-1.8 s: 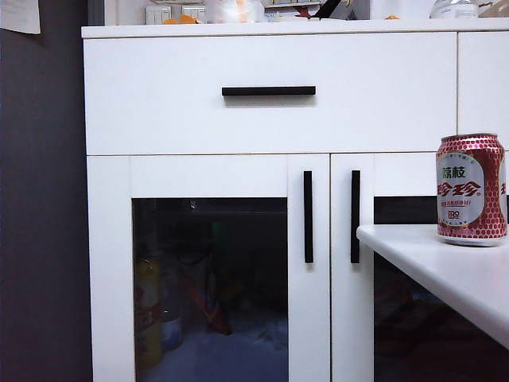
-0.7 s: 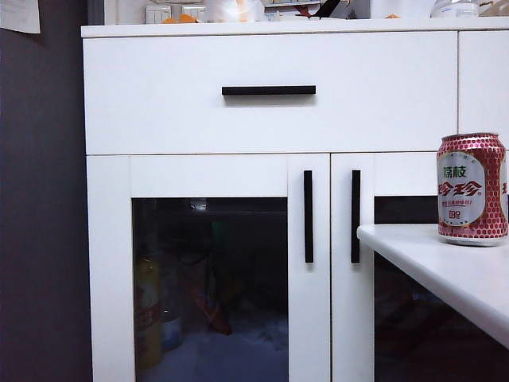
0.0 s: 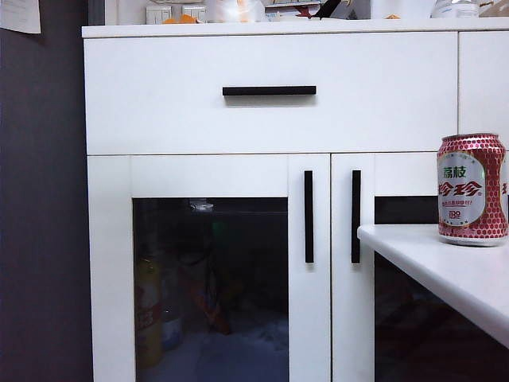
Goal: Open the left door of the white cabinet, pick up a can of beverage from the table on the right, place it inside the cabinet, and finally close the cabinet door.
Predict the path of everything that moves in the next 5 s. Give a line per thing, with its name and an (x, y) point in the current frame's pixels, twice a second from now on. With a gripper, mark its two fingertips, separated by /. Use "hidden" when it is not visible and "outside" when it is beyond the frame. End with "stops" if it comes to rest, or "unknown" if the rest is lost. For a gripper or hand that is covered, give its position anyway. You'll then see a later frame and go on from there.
robot's left gripper: outside (209, 79)/(257, 53) (268, 151)/(320, 135) (290, 173)/(341, 162) (288, 204)/(339, 197) (286, 201)/(336, 192) (284, 198)/(333, 188) (308, 193)/(312, 192) (313, 193)/(317, 192) stops
robot's right gripper: outside outside outside outside outside (423, 17)/(472, 29) (423, 18)/(472, 29) (423, 17)/(472, 28) (424, 17)/(472, 28) outside/(471, 12) outside

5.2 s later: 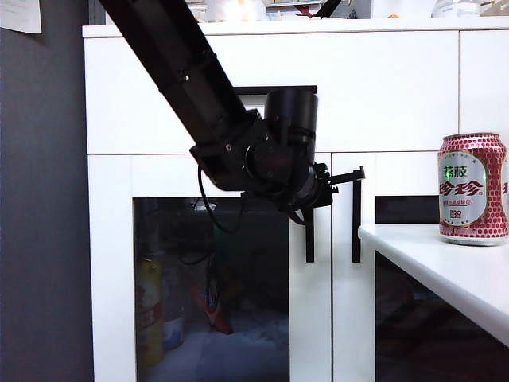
white cabinet door with glass panel: (209, 268) (211, 268) (208, 267) (202, 266) (197, 266) (192, 265) (176, 264) (130, 260) (73, 257) (49, 259) (50, 262)
robot's left gripper: (314, 192)/(318, 192) (316, 194)/(321, 193) (302, 197)/(307, 196) (261, 199)/(266, 199) (253, 195)/(259, 194) (244, 193)/(249, 192) (205, 51)/(207, 50) outside outside outside outside
robot's right gripper: outside outside outside (384, 12)/(427, 37) (324, 160)/(325, 161) (280, 167)/(281, 168) (239, 163)/(240, 165) (153, 142)/(154, 144) (88, 144)/(90, 147) (7, 120)/(9, 123) outside

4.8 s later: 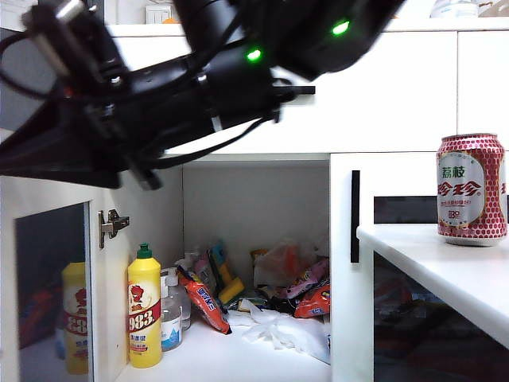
red beverage can: (472, 189) (472, 189) (472, 189) (472, 189) (472, 189) (472, 189) (472, 189) (475, 189) (465, 189) (429, 132) (361, 24)
robot's left gripper: outside outside outside (183, 20)/outside outside (258, 22)/outside (260, 50)/outside (259, 61)/outside (259, 61)/outside (251, 38)/outside (170, 12)/outside
robot's right gripper: outside (10, 116)/(12, 118) outside outside outside (448, 153)/outside (425, 205)/(501, 207) (432, 207)/(507, 208) (455, 205)/(507, 206) (408, 154)/(454, 157) (328, 19)/(364, 34)

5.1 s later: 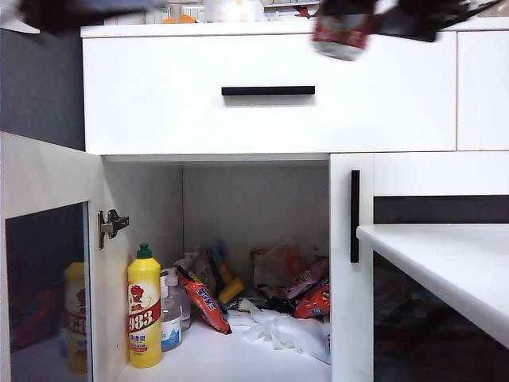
red beverage can: (348, 11) (279, 148) (247, 177) (210, 193) (180, 220) (177, 231) (212, 242) (215, 247) (219, 253) (217, 257) (220, 254)
robot's left gripper: (159, 4)/outside outside (65, 18)/outside (61, 20)/outside (45, 13)/outside outside outside outside outside outside outside
robot's right gripper: (317, 15)/(353, 31) (259, 159)/(292, 167) (226, 188)/(257, 193) (190, 199)/(222, 204) (158, 226)/(192, 230) (156, 240)/(188, 243) (191, 245)/(221, 247) (205, 253)/(234, 253) (200, 256)/(229, 256) (196, 267)/(225, 269) (202, 261)/(231, 262)

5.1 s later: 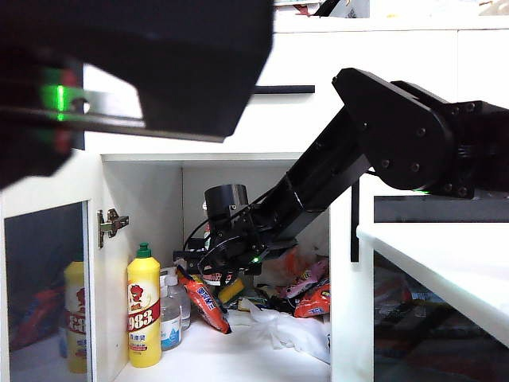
white cabinet door with glass panel: (50, 263) (50, 263) (50, 263) (50, 263) (50, 263) (50, 263) (50, 263) (50, 263) (50, 263) (50, 263) (90, 261)
red beverage can: (221, 252) (219, 320) (215, 339) stops
robot's left gripper: outside outside outside outside outside outside outside outside outside outside (28, 156)/(30, 155)
robot's right gripper: (202, 261)/(231, 262) (195, 243)/(237, 246) (171, 229)/(214, 237) (138, 266)/(177, 285) (146, 323)/(202, 330) (172, 208)/(215, 214) outside outside outside outside outside

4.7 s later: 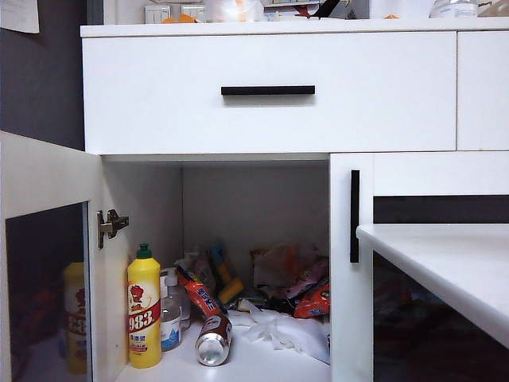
white cabinet door with glass panel: (50, 263) (124, 260) (181, 264) (205, 267) stops
robot's left gripper: outside (99, 153)/(101, 153) (189, 177)/(191, 177) (251, 181)/(252, 181) (266, 174)/(267, 173) (258, 181)/(259, 181) (236, 124)/(237, 124) outside outside outside (18, 127)/(20, 125)

